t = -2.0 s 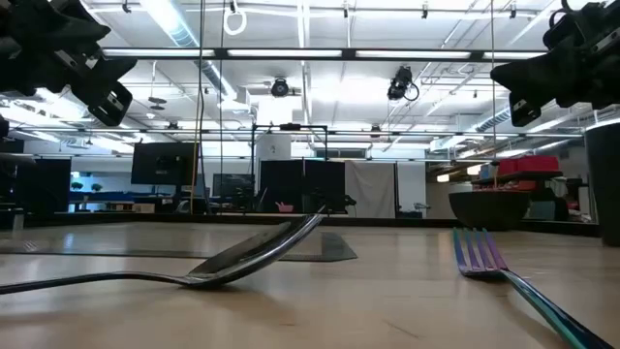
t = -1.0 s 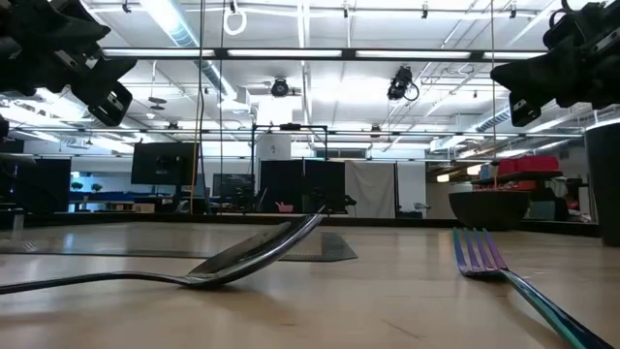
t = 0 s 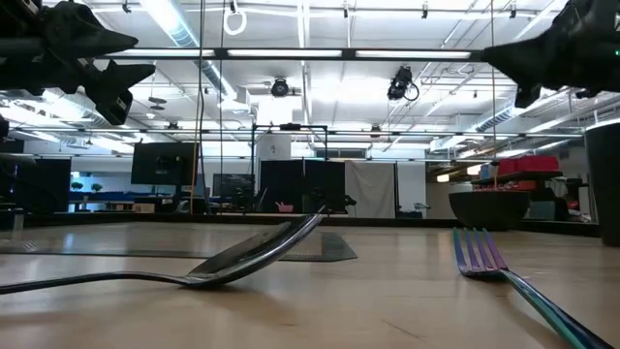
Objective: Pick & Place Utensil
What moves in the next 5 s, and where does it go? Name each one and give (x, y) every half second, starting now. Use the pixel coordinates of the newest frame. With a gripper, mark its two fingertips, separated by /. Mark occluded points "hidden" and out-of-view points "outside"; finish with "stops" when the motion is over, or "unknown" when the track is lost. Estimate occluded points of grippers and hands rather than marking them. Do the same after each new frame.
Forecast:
dark bowl: (489, 210) (489, 210) (489, 210) (489, 210) (489, 210) (489, 210) (489, 210) (489, 210) (481, 202) (467, 189) (453, 175)
robot's right gripper: (481, 52)/(480, 54) (504, 18)/(504, 20) (493, 25)/(496, 30) (467, 47)/(483, 51) (442, 108)/(458, 110) (452, 176)/(469, 173) (452, 199)/(468, 196) (456, 203)/(464, 201) (457, 202)/(461, 201) (457, 203)/(458, 203) (448, 180)/(448, 180)

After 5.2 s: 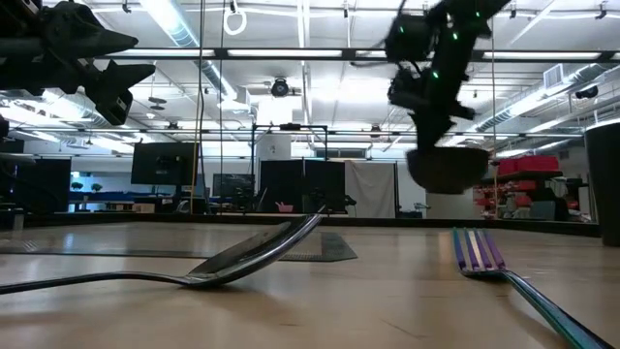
dark bowl: (448, 170) (356, 155) (287, 162) (260, 174) (245, 185) (246, 196) stops
robot's left gripper: (152, 68)/(135, 44) (152, 68)/(135, 44) (152, 68)/(135, 44) (151, 68)/(135, 45) (152, 67)/(135, 43) (147, 58)/(129, 31) (149, 28)/outside (216, 55)/(199, 25) (242, 146)/(222, 128) (243, 176)/(231, 169) (241, 167)/(241, 167)
robot's right gripper: (417, 156)/(418, 157) (329, 127)/(330, 127) (299, 146)/(298, 146) (276, 146)/(276, 146) (268, 159)/(267, 159) (272, 157)/(266, 157) (324, 45)/(313, 55) (343, 58)/(339, 61) (336, 54)/(333, 58) (327, 48)/(325, 53) (325, 47)/(323, 52)

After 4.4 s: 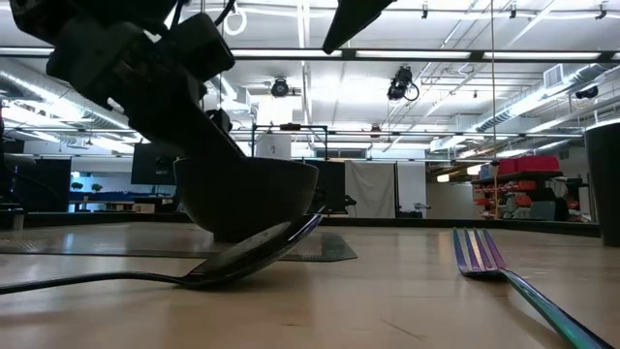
dark bowl: (246, 198) (245, 196) (227, 184) (172, 179) (150, 188) (150, 196) stops
robot's left gripper: (249, 168)/(235, 158) (241, 169)/(239, 168) (227, 147)/(227, 147) (159, 149)/(159, 149) (150, 160)/(149, 160) (151, 170)/(150, 170) (157, 155)/(147, 151) (221, 49)/(209, 32) (229, 52)/(217, 37) (238, 60)/(229, 47) (242, 65)/(234, 52)
robot's right gripper: (328, 49)/(326, 53) (325, 47)/(323, 52) (325, 47)/(323, 52) (316, 51)/(315, 55) (304, 44)/(305, 50) (303, 43)/(303, 49) (304, 43)/(304, 50) (362, 65)/(361, 68) (498, 93)/(496, 93) (593, 128)/(614, 121) (592, 126)/(616, 127)

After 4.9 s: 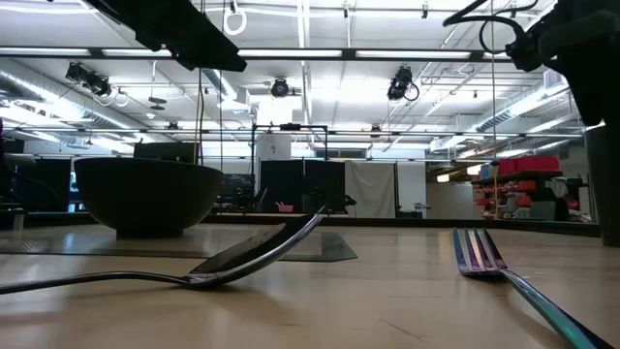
tall black cup: (615, 184) (615, 184) (615, 184) (615, 184) (606, 184) (594, 183) (486, 116) (349, 123) (293, 150) (294, 176) (293, 181)
robot's left gripper: (243, 65)/(235, 53) (241, 64)/(232, 50) (241, 66)/(231, 52) (241, 66)/(231, 52) (241, 65)/(232, 50) (241, 65)/(232, 50) (241, 65)/(232, 51) (201, 54)/(183, 36) (193, 44)/(172, 24) stops
robot's right gripper: (593, 127)/(617, 126) (592, 128)/(614, 131) outside outside (593, 162)/outside (566, 166)/outside (459, 94)/(491, 107) (314, 89)/(337, 98) (272, 147)/(294, 152) (270, 157)/(296, 161) (271, 164)/(297, 167)

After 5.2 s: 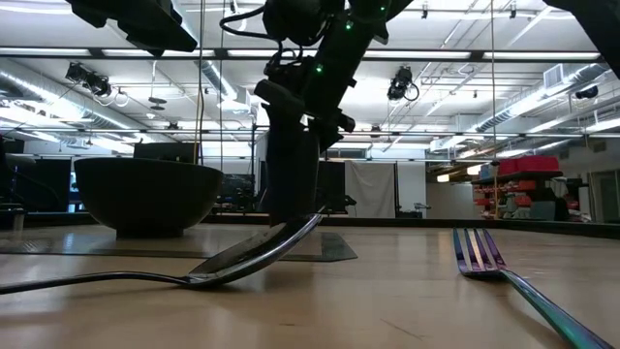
robot's left gripper: (193, 45)/(171, 25) (193, 45)/(171, 25) (193, 45)/(172, 25) (193, 45)/(172, 25) (193, 46)/(172, 25) (192, 46)/(172, 25) (192, 46)/(172, 25) (192, 46)/(172, 25) (193, 45)/(172, 24) (199, 36)/(179, 12) (201, 30)/(182, 5)
robot's right gripper: (269, 164)/(299, 167) (266, 170)/(299, 173) (277, 179)/(308, 180) (276, 179)/(307, 180) (275, 178)/(304, 176) (282, 182)/(309, 179) (289, 196)/(315, 191) (306, 192)/(329, 186) (380, 194)/(369, 181) (485, 164)/(359, 148) (546, 269)/(422, 247)

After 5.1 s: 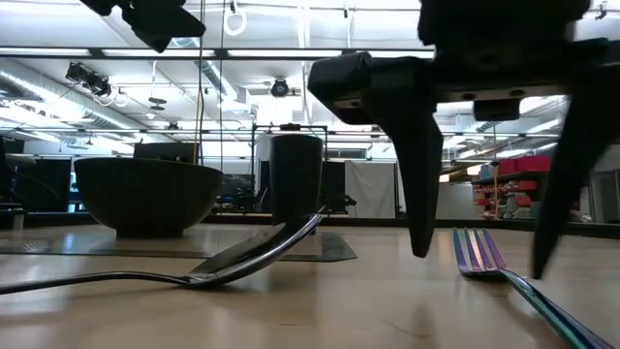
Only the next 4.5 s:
iridescent fork: (525, 288) (530, 290) (438, 203) (304, 82) (265, 90) (262, 96) (261, 96) (246, 93) (222, 87) (174, 123)
robot's left gripper: (201, 29)/(182, 4) (202, 28)/(183, 3) (209, 44)/(193, 26) (224, 59)/(223, 43) (195, 71)/(195, 43) (209, 70)/(213, 44) (227, 79)/(235, 57) (234, 66)/(235, 64) (211, 43)/(211, 43) (178, 85)/(178, 84)
robot's right gripper: (538, 269)/(431, 250) (529, 308)/(492, 300) (499, 275)/(494, 274) (325, 97)/(324, 97) (267, 96)/(268, 97) (265, 107)/(267, 108) (261, 102)/(262, 103) (261, 102)/(262, 103) (236, 66)/(248, 75) (221, 43)/(238, 57)

